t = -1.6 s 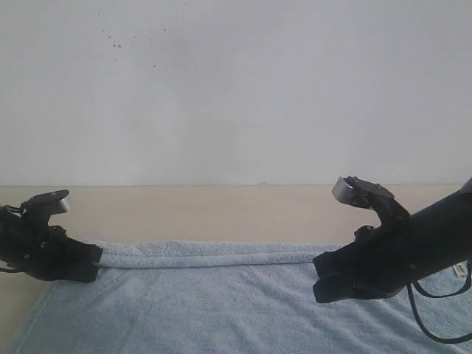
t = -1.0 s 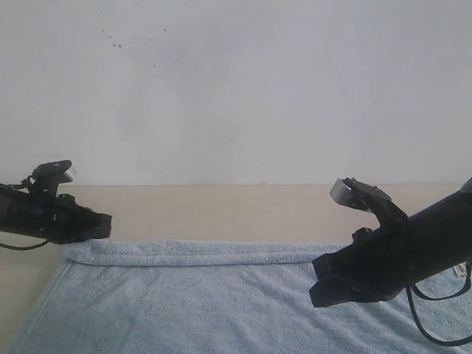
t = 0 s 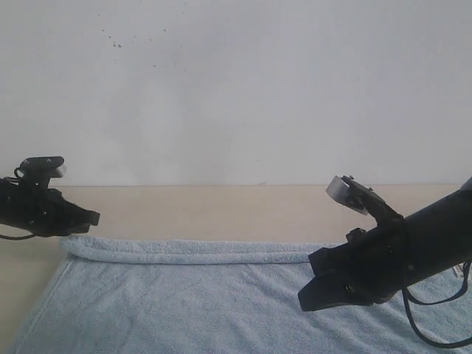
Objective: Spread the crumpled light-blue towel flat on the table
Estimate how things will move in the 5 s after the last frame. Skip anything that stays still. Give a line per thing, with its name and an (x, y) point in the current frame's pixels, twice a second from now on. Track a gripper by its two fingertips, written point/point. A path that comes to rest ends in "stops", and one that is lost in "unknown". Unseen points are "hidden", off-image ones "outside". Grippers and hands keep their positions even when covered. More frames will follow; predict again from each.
robot's left gripper: (86, 227)/(88, 227) (73, 233)/(75, 233) (61, 251)/(62, 251) (99, 247)/(100, 247) (99, 234)/(101, 234) (142, 232)/(142, 232) (186, 285)/(187, 286) (188, 282)/(189, 283) (186, 268)/(187, 268) (196, 289)/(197, 290) (196, 282)/(197, 283)
robot's right gripper: (297, 303)/(298, 303) (297, 304)/(297, 304) (295, 301)/(295, 301) (294, 300)/(295, 300) (297, 296)/(298, 296) (377, 240)/(377, 240) (372, 264)/(372, 264) (381, 254)/(382, 254) (374, 259)/(374, 259) (264, 327)/(264, 327) outside

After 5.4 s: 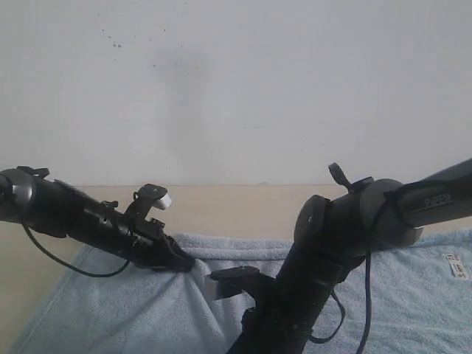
robot's left gripper: (191, 267)/(192, 267) (170, 198)/(172, 199) (137, 224)/(138, 224) (208, 289)/(209, 290) (239, 345)/(240, 347) (239, 344)/(240, 346) (186, 258)/(188, 259) (151, 241)/(153, 241) (137, 235)/(138, 235) (130, 235)/(131, 235) (132, 236)/(133, 236)
robot's right gripper: outside outside (299, 249)/(299, 249) (331, 276)/(331, 276) (313, 272)/(313, 272) (311, 213)/(311, 213) (425, 213)/(425, 213) (449, 246)/(450, 246) (461, 255)/(462, 255) outside outside

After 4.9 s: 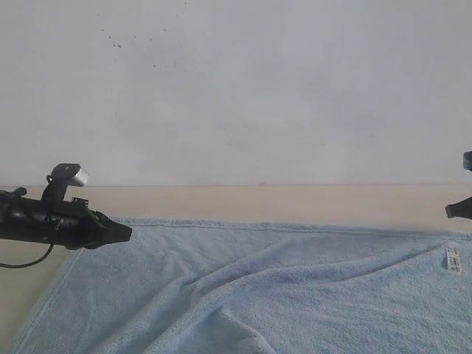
robot's left gripper: (129, 235)/(130, 236) (109, 220)/(111, 219) (87, 208)/(89, 207) (89, 208)/(91, 207) (89, 208)/(91, 207) (77, 189)/(79, 189) outside outside outside outside outside

